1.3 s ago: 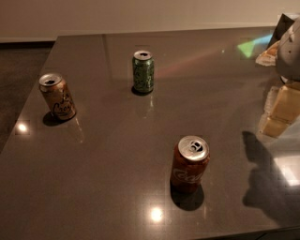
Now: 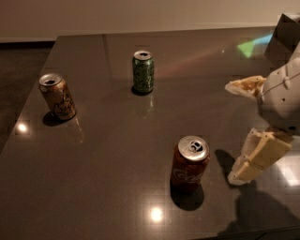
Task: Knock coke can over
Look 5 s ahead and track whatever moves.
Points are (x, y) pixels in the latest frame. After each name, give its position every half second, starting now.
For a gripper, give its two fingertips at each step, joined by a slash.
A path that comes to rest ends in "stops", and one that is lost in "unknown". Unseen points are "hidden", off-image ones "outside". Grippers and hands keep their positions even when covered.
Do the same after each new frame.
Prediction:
red coke can: (189, 165) (189, 165) (189, 165) (189, 165) (191, 161) (197, 141) (195, 127) (198, 126) (199, 128) (191, 130) (166, 134)
robot gripper: (226, 87)/(232, 181) (201, 103)/(207, 197) (187, 115)/(192, 201) (179, 129)/(181, 190) (178, 135)/(178, 173) (182, 116)/(182, 151) (178, 103)/(179, 138) (180, 105)/(182, 139) (181, 109)/(185, 142) (184, 108)/(188, 147) (193, 101)/(195, 163)

